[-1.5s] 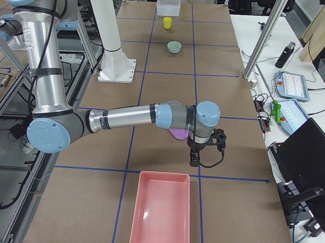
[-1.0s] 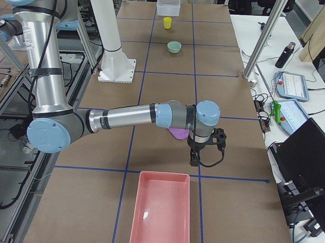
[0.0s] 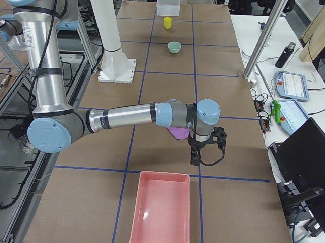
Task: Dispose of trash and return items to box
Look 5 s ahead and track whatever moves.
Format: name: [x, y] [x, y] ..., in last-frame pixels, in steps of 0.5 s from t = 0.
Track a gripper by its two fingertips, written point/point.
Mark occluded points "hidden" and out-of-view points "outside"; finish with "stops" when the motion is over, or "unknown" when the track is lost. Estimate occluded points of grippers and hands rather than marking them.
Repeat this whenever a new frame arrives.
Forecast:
robot's left gripper: outside/[184, 0] outside/[186, 0] outside/[186, 4] [181, 10]/[181, 13] [171, 14]/[171, 17] [168, 15]/[168, 19] [167, 19]/[167, 22] [167, 22]/[167, 22] [167, 16]/[167, 16] [169, 6]/[169, 6] outside

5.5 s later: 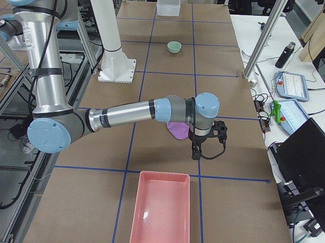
robot's left gripper: outside outside outside outside outside outside outside outside outside [187, 1]/[190, 4] [187, 4]/[189, 8]
robot's right gripper: [193, 140]/[194, 158] [193, 140]/[194, 157] [194, 140]/[195, 157] [194, 139]/[195, 157] [194, 140]/[195, 157] [194, 140]/[195, 157] [192, 140]/[193, 158] [193, 132]/[193, 147] [190, 120]/[189, 134] [184, 116]/[183, 129] [180, 116]/[180, 127]

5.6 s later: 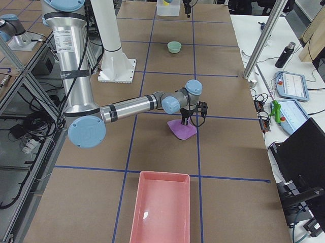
mint green bowl: [174, 47] [174, 47] [174, 47] [174, 47] [175, 47] [176, 45] [178, 44] [184, 35] [192, 23] [196, 13] [190, 5]
purple cloth: [182, 129] [190, 131] [198, 134] [199, 135] [198, 139] [197, 148] [195, 156] [184, 174] [169, 197] [159, 213] [160, 215]
robot's left gripper: [186, 16]/[188, 20] [183, 30]/[185, 33] [177, 38]/[179, 42] [173, 43]/[174, 46] [172, 46]/[173, 47] [171, 46]/[171, 46] [174, 43]/[174, 43] [183, 35]/[183, 35] [192, 24]/[192, 24] [195, 10]/[195, 10] outside
robot's right gripper: [183, 124]/[183, 125] [192, 127]/[192, 127] [198, 129]/[197, 130] [199, 130]/[198, 131] [198, 131]/[198, 132] [197, 134]/[197, 135] [197, 147]/[197, 148] [185, 174]/[185, 175] [165, 202]/[165, 203] [159, 205]/[159, 213] [172, 180]/[171, 201]

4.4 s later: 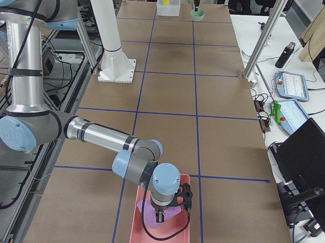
mint green bowl: [198, 15] [192, 7] [186, 0] [180, 0] [175, 1] [171, 2] [170, 5] [169, 7] stops
robot's left gripper: [195, 13]/[195, 13] [192, 2]/[192, 2] outside outside outside outside outside/[168, 0] [168, 0]/[168, 0] outside outside outside
robot's right gripper: [159, 208]/[159, 211] [168, 190]/[167, 208] [182, 156]/[179, 175] [185, 134]/[182, 151] [185, 128]/[181, 145] stops

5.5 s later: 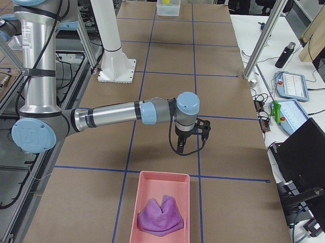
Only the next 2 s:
robot's right gripper: [184, 135]/[180, 151] [178, 148]/[175, 165] stops

